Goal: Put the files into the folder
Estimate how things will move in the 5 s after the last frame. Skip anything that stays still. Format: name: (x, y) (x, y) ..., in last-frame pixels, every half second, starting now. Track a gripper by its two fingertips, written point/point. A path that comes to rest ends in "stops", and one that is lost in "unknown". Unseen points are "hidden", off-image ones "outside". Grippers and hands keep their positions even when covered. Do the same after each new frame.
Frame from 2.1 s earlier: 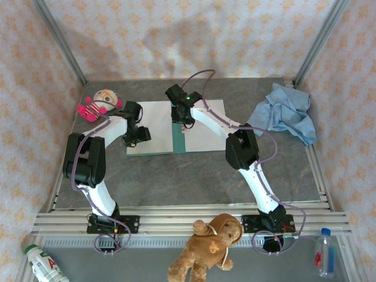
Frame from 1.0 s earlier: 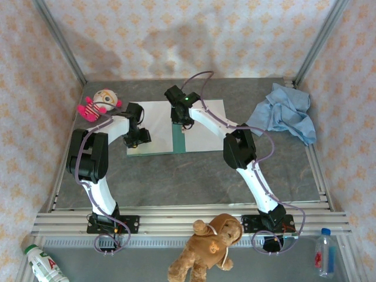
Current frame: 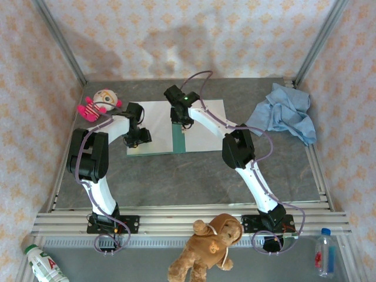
robot's right gripper: (179, 121)/(182, 122) (179, 122)/(182, 122) (179, 123)/(183, 123) (179, 122)/(182, 122) (181, 123)/(182, 123) (182, 126)/(182, 126) (183, 126)/(183, 126) (184, 127)/(185, 127) (185, 129)/(185, 129) stops

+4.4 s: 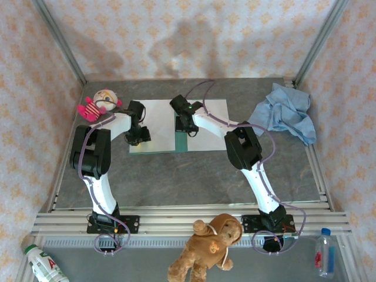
robot's left gripper: (140, 143)/(147, 141) (140, 143)/(147, 141) (140, 143)/(147, 141) (140, 142)/(147, 141) (141, 142)/(147, 141) (141, 142)/(147, 141) (141, 142)/(147, 141) (141, 142)/(147, 141) (141, 142)/(148, 140) (138, 141)/(150, 138) (128, 143)/(143, 139)
robot's right gripper: (186, 129)/(186, 129) (186, 130)/(186, 130) (187, 128)/(187, 128) (188, 129)/(188, 129) (188, 130)/(188, 130) (188, 131)/(188, 131) (187, 130)/(187, 130) (187, 130)/(191, 130) (189, 126)/(194, 126) (192, 120)/(198, 121) (215, 132)/(220, 134)

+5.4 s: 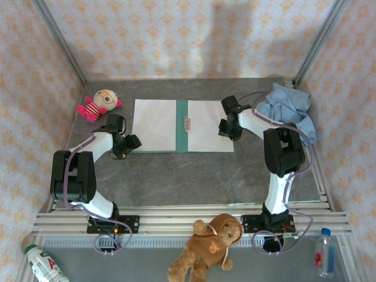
green folder with white paper: (182, 126) (182, 126) (182, 126) (182, 126) (182, 125) (180, 125) (179, 124) (181, 123) (195, 128) (196, 127) (197, 133)
robot's left gripper: (126, 153)/(138, 146) (128, 153)/(134, 148) (128, 153)/(132, 149) (128, 152)/(130, 150) (129, 149)/(130, 148) (128, 144)/(128, 144) (125, 132)/(125, 132) (140, 121)/(140, 121) (180, 127)/(180, 127) (206, 140)/(206, 140) (212, 145)/(222, 149)
robot's right gripper: (223, 135)/(228, 136) (222, 134)/(228, 136) (222, 134)/(227, 136) (222, 136)/(227, 138) (222, 136)/(227, 138) (221, 133)/(227, 135) (222, 122)/(228, 124) (229, 121)/(234, 124) (236, 123)/(241, 126) (239, 124)/(244, 128) (240, 126)/(245, 130)

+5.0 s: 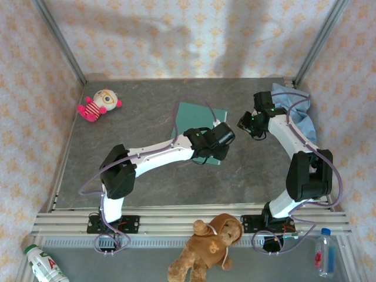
robot's left gripper: (212, 145)/(222, 150) (181, 131)/(195, 133) (168, 138)/(182, 139) (165, 139)/(179, 140) (157, 138)/(172, 138) (140, 130)/(155, 128) (102, 130)/(124, 122) (97, 141)/(118, 134) (101, 135)/(121, 128) (102, 136)/(122, 129) (111, 133)/(131, 130)
robot's right gripper: (240, 126)/(245, 130) (234, 133)/(239, 136) (222, 133)/(227, 136) (219, 131)/(224, 134) (219, 130)/(224, 133) (220, 118)/(225, 120) (245, 118)/(261, 124) (267, 137)/(287, 146) (262, 129)/(282, 136) (257, 128)/(276, 134) (257, 129)/(276, 135)

